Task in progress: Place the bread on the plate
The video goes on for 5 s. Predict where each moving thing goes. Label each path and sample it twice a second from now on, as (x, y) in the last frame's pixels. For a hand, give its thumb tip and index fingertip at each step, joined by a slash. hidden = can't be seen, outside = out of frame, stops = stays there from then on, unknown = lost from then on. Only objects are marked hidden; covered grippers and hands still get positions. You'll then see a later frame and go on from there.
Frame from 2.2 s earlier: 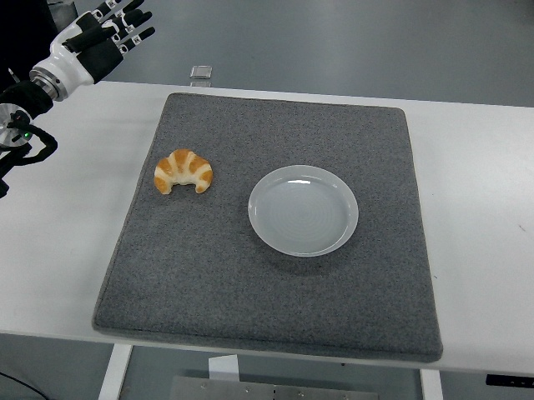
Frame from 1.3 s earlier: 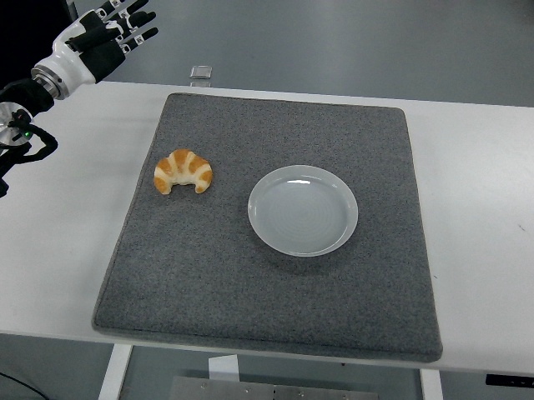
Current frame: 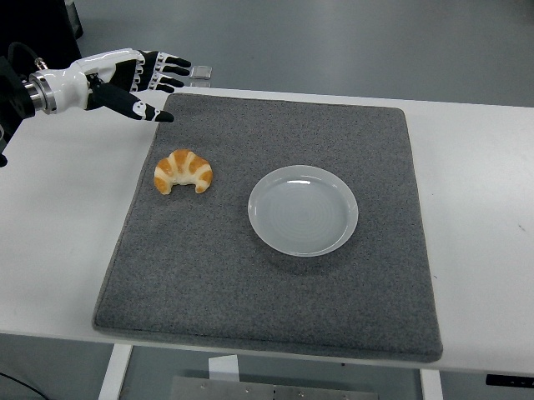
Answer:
croissant: (183, 170) (183, 170) (183, 170) (183, 170) (183, 170) (183, 170) (183, 171) (182, 170) (171, 139) (169, 87) (188, 55)
white and black robot hand: (174, 119)/(191, 64) (178, 143)/(192, 93) (183, 171)/(201, 119) (183, 185)/(205, 133) (184, 190)/(206, 136) (187, 193)/(209, 138) (190, 192)/(209, 153) (190, 186)/(206, 164) (179, 155)/(197, 132) (177, 105)/(196, 80) (196, 75)/(218, 48)

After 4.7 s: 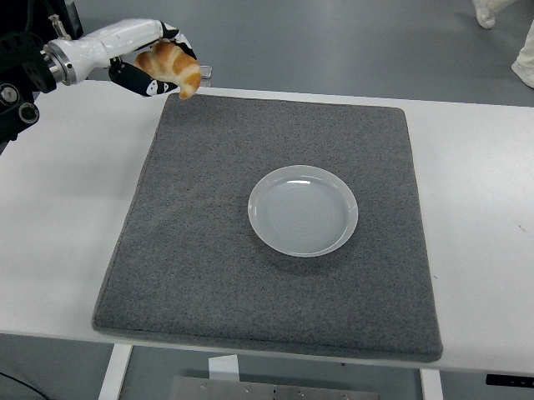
croissant: (169, 67) (199, 48) (254, 64) (282, 104) (293, 149) (297, 183) (300, 197) stops
white and black robot hand: (178, 86)/(197, 59) (206, 70)/(229, 41) (259, 86)/(288, 59) (284, 125)/(315, 103) (294, 166)/(324, 148) (296, 195)/(325, 180) (298, 208)/(326, 193) (297, 209)/(324, 195) (296, 212)/(332, 185) (291, 216)/(339, 169) (303, 166)/(332, 97)

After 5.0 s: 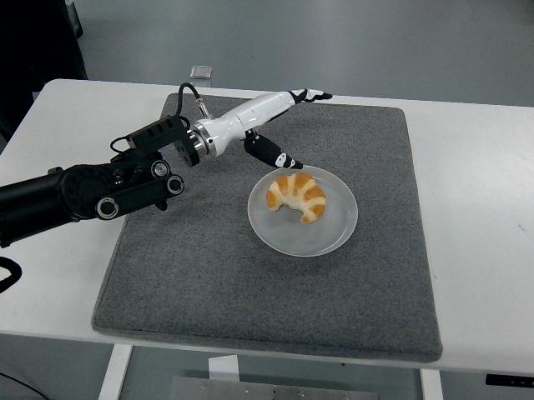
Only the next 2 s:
white and black robot hand: (303, 166)/(332, 97) (264, 80)/(267, 3) (197, 45)/(184, 0) (154, 19)/(135, 0) (164, 23)/(149, 0)

